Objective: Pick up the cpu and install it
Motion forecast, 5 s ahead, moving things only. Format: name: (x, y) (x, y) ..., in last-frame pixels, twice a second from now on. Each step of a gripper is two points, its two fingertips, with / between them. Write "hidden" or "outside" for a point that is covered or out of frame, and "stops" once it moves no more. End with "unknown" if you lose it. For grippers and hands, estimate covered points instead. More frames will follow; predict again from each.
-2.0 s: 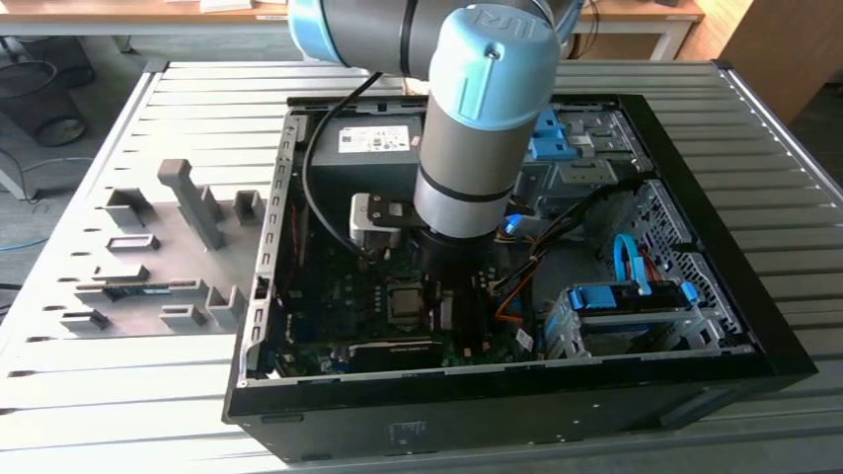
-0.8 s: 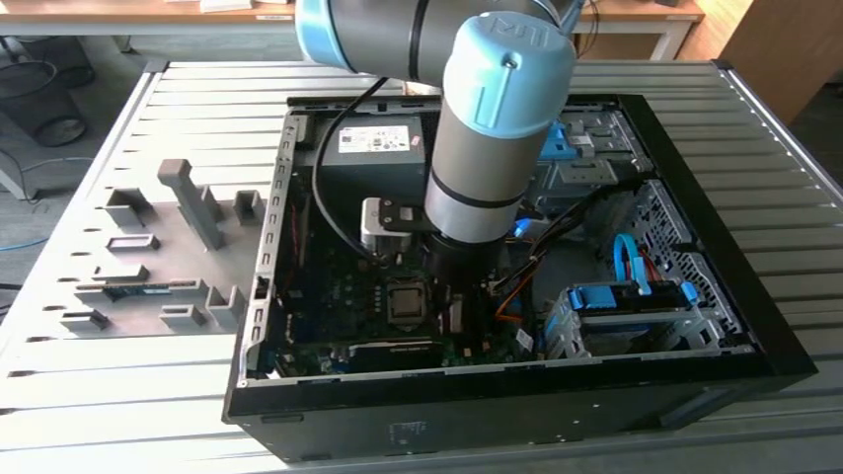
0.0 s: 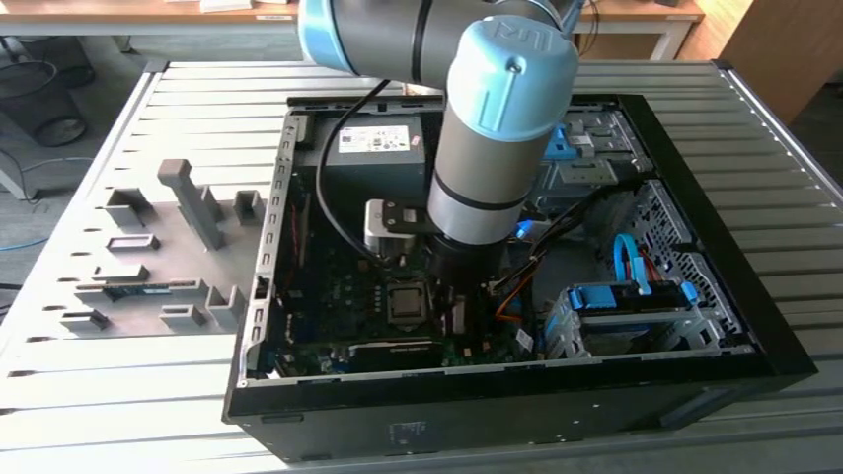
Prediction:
gripper: (440, 326)/(440, 326) (441, 325)/(441, 325) (441, 321)/(441, 321) (441, 317)/(441, 318) (442, 312)/(442, 312) (442, 307)/(443, 307) (443, 307)/(443, 307) (445, 306)/(445, 306) (445, 306)/(445, 306) (452, 304)/(452, 304) (457, 292)/(457, 292)

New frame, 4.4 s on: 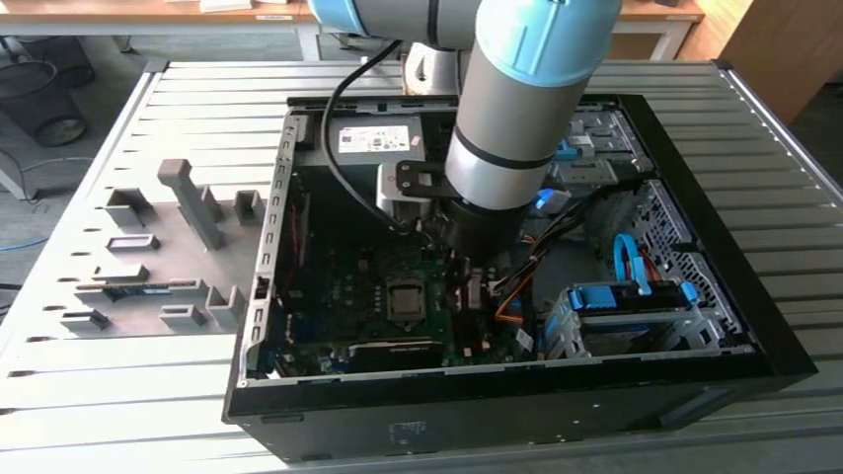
gripper: (449, 305)/(449, 305) (457, 295)/(457, 295) (456, 279)/(456, 279) (454, 263)/(454, 263) (449, 249)/(449, 249) (438, 248)/(438, 249) (437, 248)/(437, 248) (437, 244)/(437, 244) (438, 239)/(438, 239) stops

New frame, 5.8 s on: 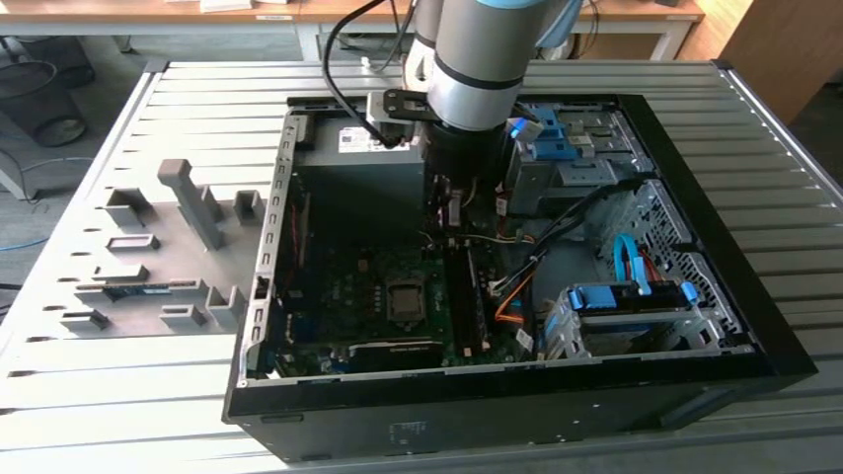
gripper: (435, 233)/(435, 234) (431, 235)/(431, 235) (430, 242)/(430, 242) (429, 252)/(429, 252) (429, 263)/(429, 263) (429, 275)/(429, 275) (430, 283)/(430, 283) (432, 286)/(432, 286) (433, 290)/(433, 290) stops

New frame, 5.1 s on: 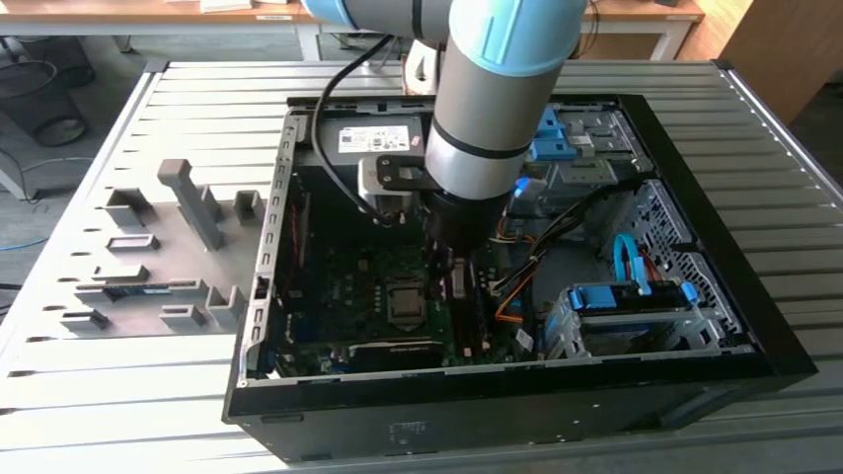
gripper: (434, 297)/(434, 297) (434, 302)/(434, 302) (435, 305)/(435, 305) (435, 309)/(435, 309) (435, 313)/(435, 313) (435, 318)/(435, 318) (435, 319)/(435, 319) stops

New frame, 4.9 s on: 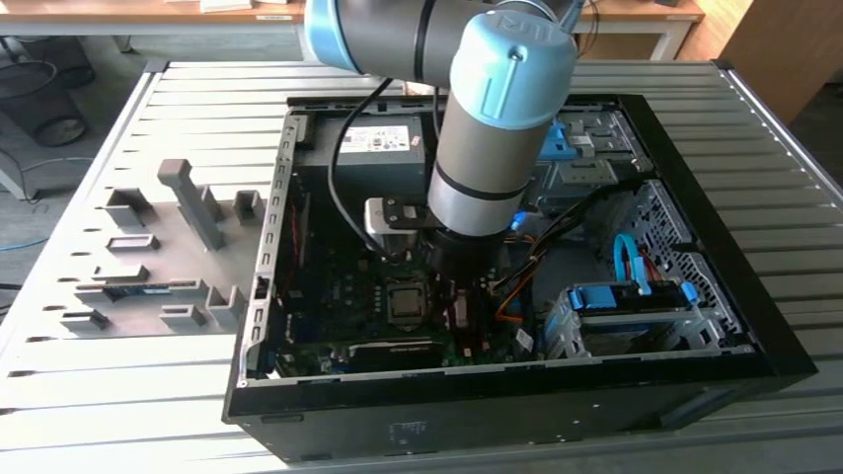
gripper: (436, 325)/(436, 325) (440, 325)/(440, 325) (444, 325)/(444, 325) (442, 324)/(442, 325) (438, 325)/(438, 325) (438, 321)/(438, 321) (439, 313)/(439, 314) (438, 306)/(438, 306) (436, 297)/(436, 297) (430, 293)/(431, 294) (429, 286)/(429, 286)

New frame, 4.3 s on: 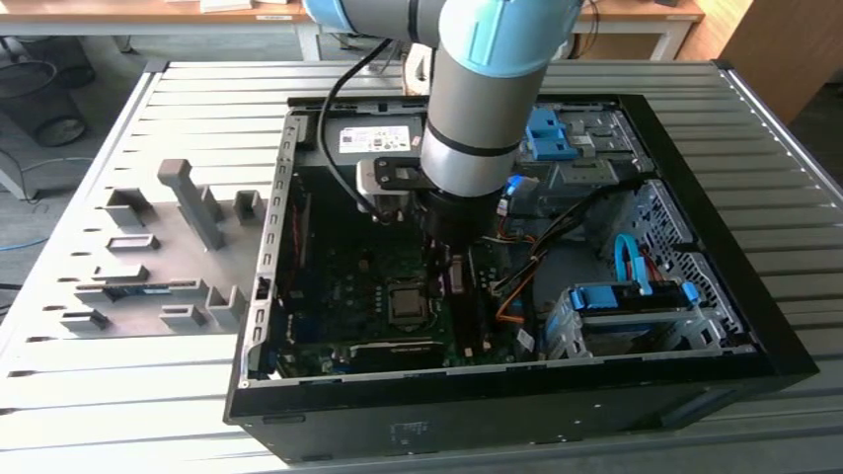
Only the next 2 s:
gripper: (432, 295)/(432, 295) (429, 290)/(429, 290) (430, 280)/(430, 280) stops

